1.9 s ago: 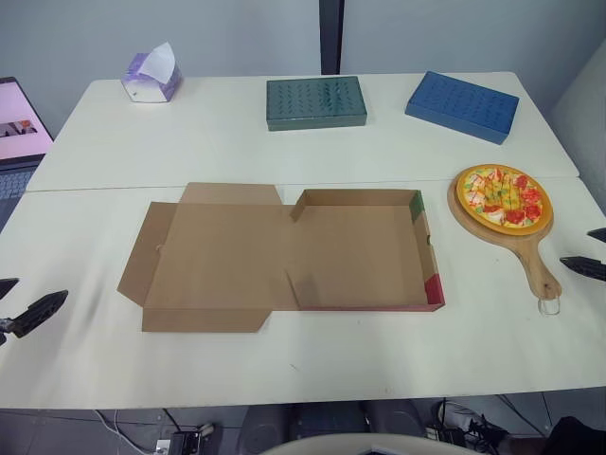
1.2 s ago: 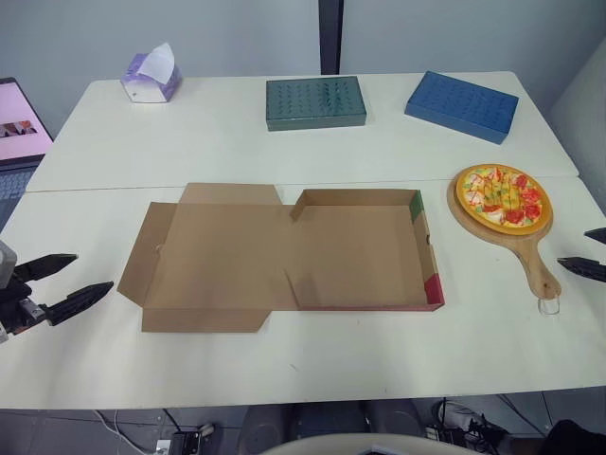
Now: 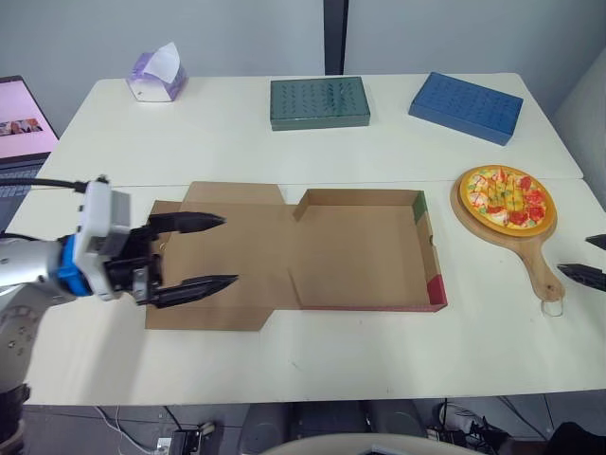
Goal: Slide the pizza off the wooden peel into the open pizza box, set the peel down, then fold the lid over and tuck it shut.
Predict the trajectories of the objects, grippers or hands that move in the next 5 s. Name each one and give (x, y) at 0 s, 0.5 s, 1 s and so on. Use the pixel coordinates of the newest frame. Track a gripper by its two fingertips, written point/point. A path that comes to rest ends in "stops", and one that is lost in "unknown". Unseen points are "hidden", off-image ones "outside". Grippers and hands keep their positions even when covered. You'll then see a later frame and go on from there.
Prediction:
toy pizza: (508, 200) (510, 201) (510, 201) (510, 201) (509, 201) (506, 199) (503, 195) (491, 173) (475, 146) (431, 151) (405, 163)
wooden pizza peel: (508, 220) (511, 222) (511, 222) (511, 222) (510, 221) (508, 219) (506, 215) (495, 192) (481, 165) (440, 167) (417, 172)
left gripper: (226, 220)/(239, 276) (292, 210)/(295, 280) (294, 214)/(299, 282) (297, 217)/(302, 284) (298, 216)/(303, 282) (294, 211)/(300, 275) (284, 202)/(294, 263) (273, 202)/(285, 260) (258, 204)/(273, 259) (243, 215)/(259, 267) (233, 218)/(251, 269)
right gripper: (585, 239)/(557, 266) (562, 249)/(532, 274) (553, 254)/(526, 270) (543, 259)/(520, 266) (536, 258)/(519, 262) (534, 253)/(521, 257) (537, 249)/(525, 254) (534, 225)/(520, 234) (530, 197)/(514, 210) (501, 190)/(486, 208) (480, 189)/(468, 210)

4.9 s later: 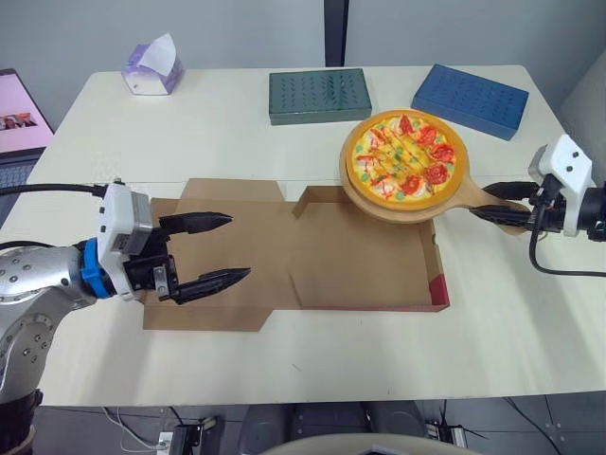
toy pizza: (406, 160) (399, 172) (392, 187) (386, 206) (371, 235) (364, 250) stops
wooden pizza peel: (419, 171) (413, 178) (411, 182) (416, 181) (433, 156) (489, 129) (522, 156) (528, 215) (529, 228) stops
left gripper: (233, 218)/(251, 269) (234, 216)/(252, 269) (236, 215)/(254, 269) (238, 217)/(256, 271) (243, 218)/(261, 273) (254, 213)/(270, 270) (276, 209)/(288, 271) (303, 207)/(309, 277) (303, 201)/(310, 269) (291, 202)/(300, 266) (233, 222)/(256, 264)
right gripper: (481, 189)/(469, 209) (475, 189)/(466, 211) (473, 189)/(466, 211) (477, 187)/(471, 210) (498, 163)/(490, 187) (552, 153)/(537, 174) (574, 193)/(557, 208) (566, 253)/(551, 260) (556, 275)/(542, 276) (586, 259)/(554, 266) (511, 210)/(488, 245)

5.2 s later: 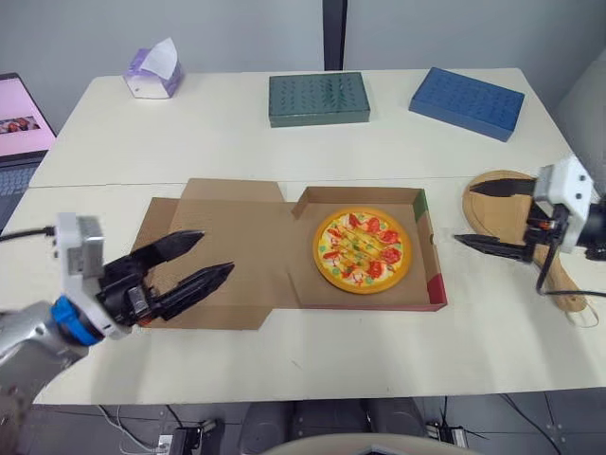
toy pizza: (362, 250) (367, 251) (367, 251) (367, 251) (367, 251) (367, 251) (365, 251) (362, 251) (353, 254) (344, 258) (332, 257)
cardboard pizza box: (285, 254) (288, 252) (288, 252) (288, 252) (288, 252) (285, 248) (275, 240) (267, 234) (258, 227) (267, 207) (292, 187)
left gripper: (205, 232)/(235, 264) (161, 282)/(158, 298) (181, 304)/(185, 334) (170, 290)/(178, 319) (170, 299)/(174, 311) (171, 294)/(173, 300) (163, 281)/(164, 286) (156, 271)/(157, 277) (145, 253)/(146, 259) (158, 202)/(158, 207) (196, 145)/(195, 150)
right gripper: (469, 189)/(453, 236) (386, 204)/(397, 262) (383, 206)/(393, 264) (382, 201)/(395, 259) (380, 198)/(394, 257) (380, 198)/(393, 257) (383, 181)/(387, 235) (389, 170)/(391, 193) (395, 183)/(398, 186) (404, 214)/(407, 216) (407, 243)/(410, 246)

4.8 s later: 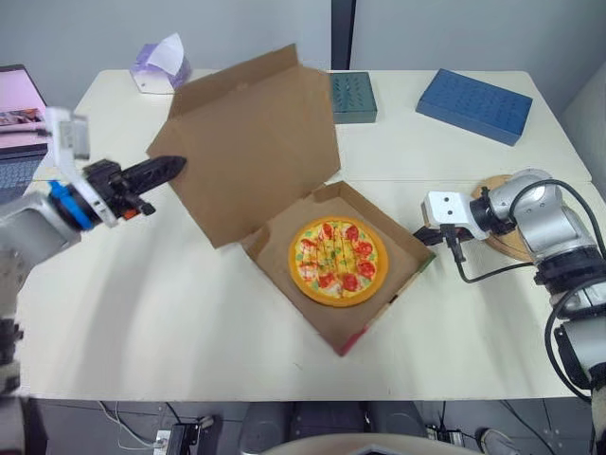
toy pizza: (338, 261) (324, 251) (311, 242) (306, 240) (304, 240) (304, 240) (308, 239) stops
wooden pizza peel: (529, 231) (527, 230) (525, 228) (522, 227) (517, 226) stops
cardboard pizza box: (288, 192) (298, 179) (306, 167) (304, 159) (302, 158) (304, 156) (306, 162) (307, 161) (307, 161) (308, 158) (310, 154)
left gripper: (186, 158)/(186, 163) (211, 126)/(210, 130) (230, 98)/(228, 101) (226, 90)/(224, 93) (224, 88)/(223, 91) (226, 83)/(224, 87) (231, 94)/(229, 98) (231, 92)/(229, 96) (231, 91)/(229, 95) (234, 86)/(233, 90) (239, 81)/(237, 85)
right gripper: (413, 234)/(416, 237) (399, 257)/(401, 260) (388, 266)/(390, 271) (398, 204)/(391, 218) (411, 107)/(383, 129) (385, 109)/(382, 112) (387, 103)/(384, 106) (386, 118)/(383, 120) (393, 99)/(389, 100) (398, 91)/(394, 92) (403, 85)/(399, 86)

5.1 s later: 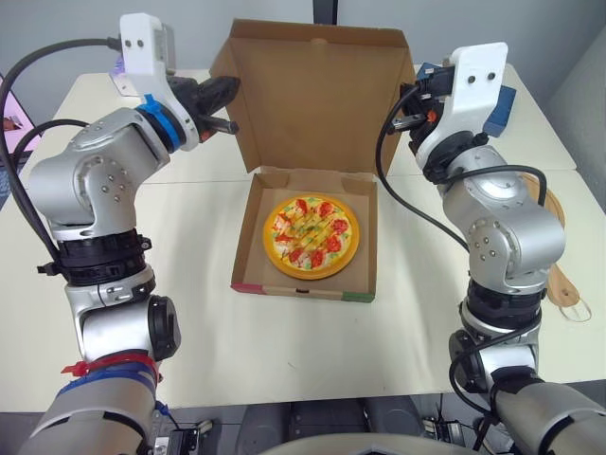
wooden pizza peel: (515, 225) (515, 225) (515, 225) (515, 225) (514, 224) (514, 224) (509, 223) (506, 222) (503, 222) (501, 223) (513, 229)
cardboard pizza box: (311, 154) (310, 164) (309, 175) (309, 177) (316, 172) (312, 188) (309, 216) (307, 234) (305, 243) (305, 245) (315, 243)
left gripper: (240, 80)/(238, 83) (236, 93)/(234, 97) (232, 106)/(230, 110) (227, 105)/(226, 109) (241, 99)/(240, 102) (237, 121)/(235, 125) (231, 166)/(229, 169) (226, 189)/(222, 190) (224, 210)/(221, 209) (232, 233)/(226, 230) (212, 249)/(242, 264)
right gripper: (404, 84)/(401, 85) (402, 98)/(398, 99) (400, 112)/(396, 113) (397, 108)/(393, 109) (405, 106)/(401, 107) (399, 121)/(395, 122) (395, 158)/(390, 160) (391, 184)/(386, 187) (386, 208)/(381, 212) (383, 232)/(376, 238) (381, 249)/(350, 269)

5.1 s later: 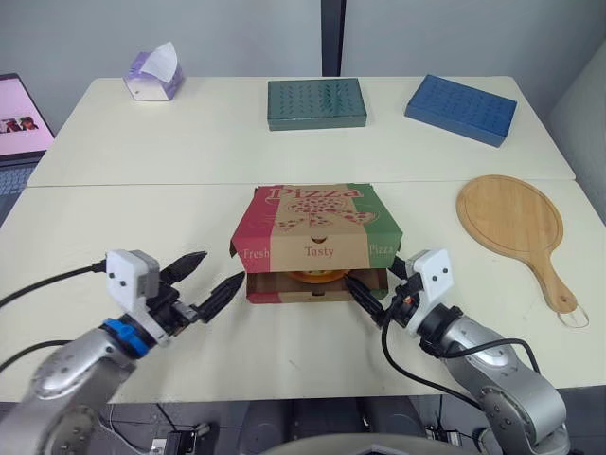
cardboard pizza box: (317, 243) (320, 243) (316, 243) (313, 243) (305, 244) stops
left gripper: (206, 252)/(245, 272) (176, 179)/(193, 198) (221, 185)/(232, 198) (266, 191)/(271, 197) (295, 200)/(296, 203) (297, 216)/(298, 219) (299, 230)/(300, 233) (303, 232)/(303, 234) (308, 240)/(308, 243) (309, 252)/(309, 254) (309, 258)/(309, 261)
right gripper: (381, 252)/(344, 276) (386, 254)/(350, 281) (386, 245)/(365, 262) (386, 236)/(379, 243) (383, 235)/(382, 239) (402, 243)/(401, 247) (413, 249)/(412, 258) (388, 243)/(383, 280) (375, 237)/(365, 283) (375, 240)/(364, 284) (383, 247)/(369, 288)

